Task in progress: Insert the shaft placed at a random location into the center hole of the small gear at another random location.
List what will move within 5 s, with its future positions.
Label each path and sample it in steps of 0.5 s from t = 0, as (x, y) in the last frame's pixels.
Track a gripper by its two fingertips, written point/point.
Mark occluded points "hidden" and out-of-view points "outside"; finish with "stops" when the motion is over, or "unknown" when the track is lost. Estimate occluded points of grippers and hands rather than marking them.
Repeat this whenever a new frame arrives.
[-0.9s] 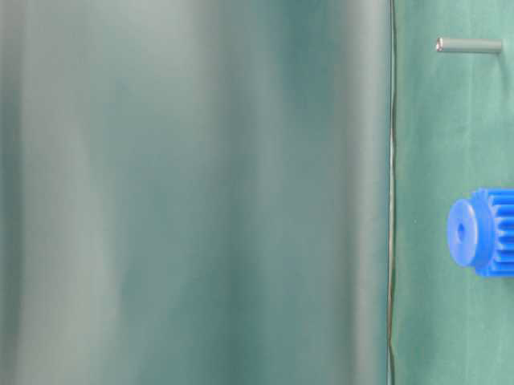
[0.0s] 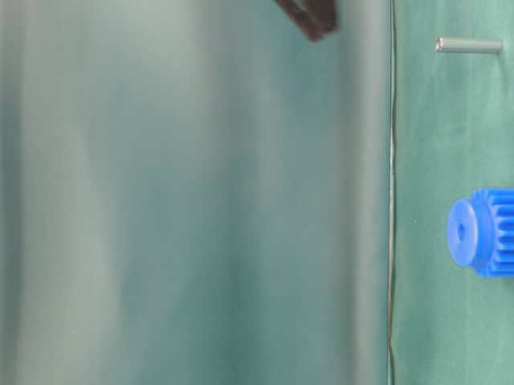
silver metal shaft: (469, 46) (469, 46) (469, 46) (433, 51) (396, 56) (384, 114) (382, 205) (386, 228) (415, 232) (441, 233) (461, 233)
black robot gripper: (330, 30)/(316, 38) (388, 42)/(374, 46) (447, 55)/(431, 54) (411, 59)/(401, 58) (375, 63)/(369, 62) (364, 121)/(359, 119) (361, 212)/(356, 210) (363, 236)/(358, 234) (392, 241)/(386, 238) (419, 243)/(413, 240) (438, 242)/(433, 239)

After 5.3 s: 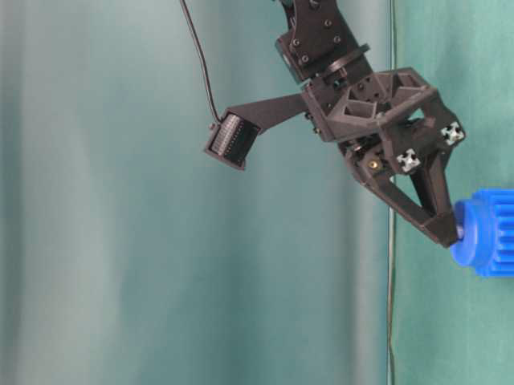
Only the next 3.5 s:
black robot gripper: (451, 241)/(446, 239) (459, 247)/(449, 242) (454, 251)/(430, 237) (402, 242)/(379, 229) (383, 209)/(360, 198) (376, 188)/(355, 179) stops

